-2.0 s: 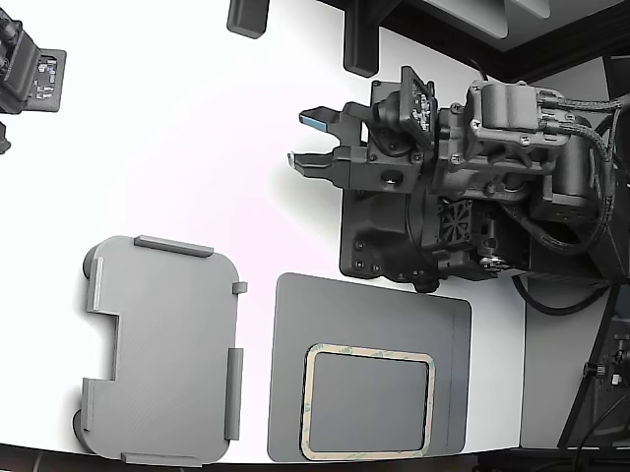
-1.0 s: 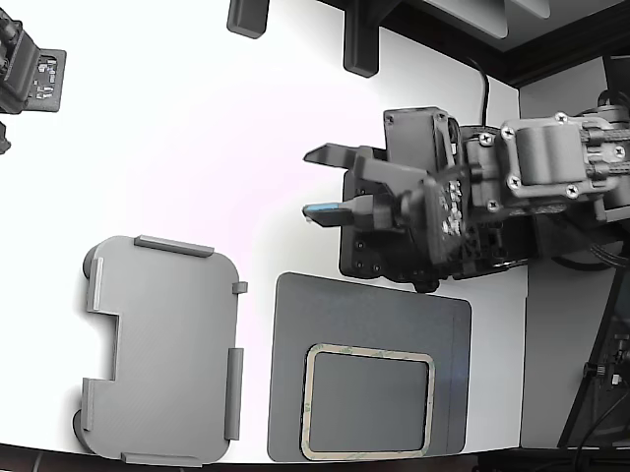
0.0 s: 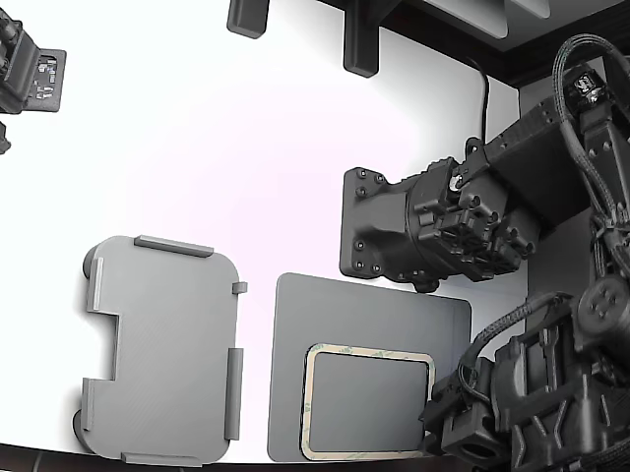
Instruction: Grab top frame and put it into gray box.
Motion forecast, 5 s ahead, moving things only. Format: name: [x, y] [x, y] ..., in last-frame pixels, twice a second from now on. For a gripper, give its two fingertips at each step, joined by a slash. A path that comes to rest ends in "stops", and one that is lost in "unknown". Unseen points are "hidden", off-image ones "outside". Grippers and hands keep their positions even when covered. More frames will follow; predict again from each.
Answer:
rectangular frame with tan adhesive backing: [368, 403] [368, 403] [368, 403] [368, 403] [368, 403] [368, 403] [368, 403] [368, 403] [379, 414] [414, 431] [371, 411]
black robot gripper: [423, 445]/[420, 418] [417, 456]/[415, 426] [406, 463]/[404, 430] [403, 466]/[399, 444] [402, 463]/[399, 441] [398, 464]/[393, 443] [394, 459]/[390, 443] [393, 456]/[391, 444] [399, 468]/[396, 459] [400, 470]/[396, 463] [344, 437]/[340, 427]

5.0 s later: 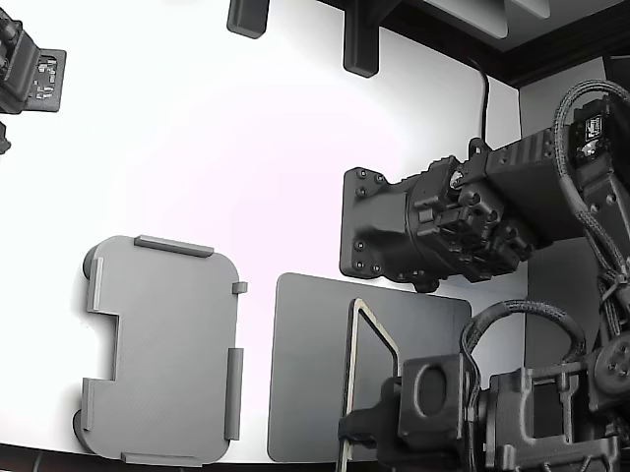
rectangular frame with tan adhesive backing: [371, 411] [309, 387] [233, 376] [183, 364] [181, 363] [179, 362] [172, 357] [169, 351] stops
black robot gripper: [344, 437]/[340, 427] [277, 351]/[273, 336] [236, 304]/[235, 297] [229, 286]/[222, 297] [234, 297]/[227, 307] [239, 308]/[232, 317] [232, 305]/[225, 314] [230, 300]/[223, 308] stops

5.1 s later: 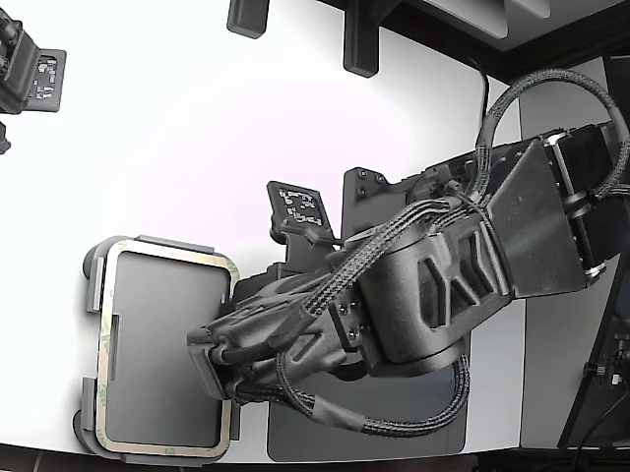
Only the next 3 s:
black robot gripper: [229, 296]/[219, 305] [233, 291]/[217, 309] [235, 278]/[208, 304] [219, 206]/[189, 222] [286, 83]/[273, 129] [296, 101]/[283, 146] [303, 116]/[291, 160]

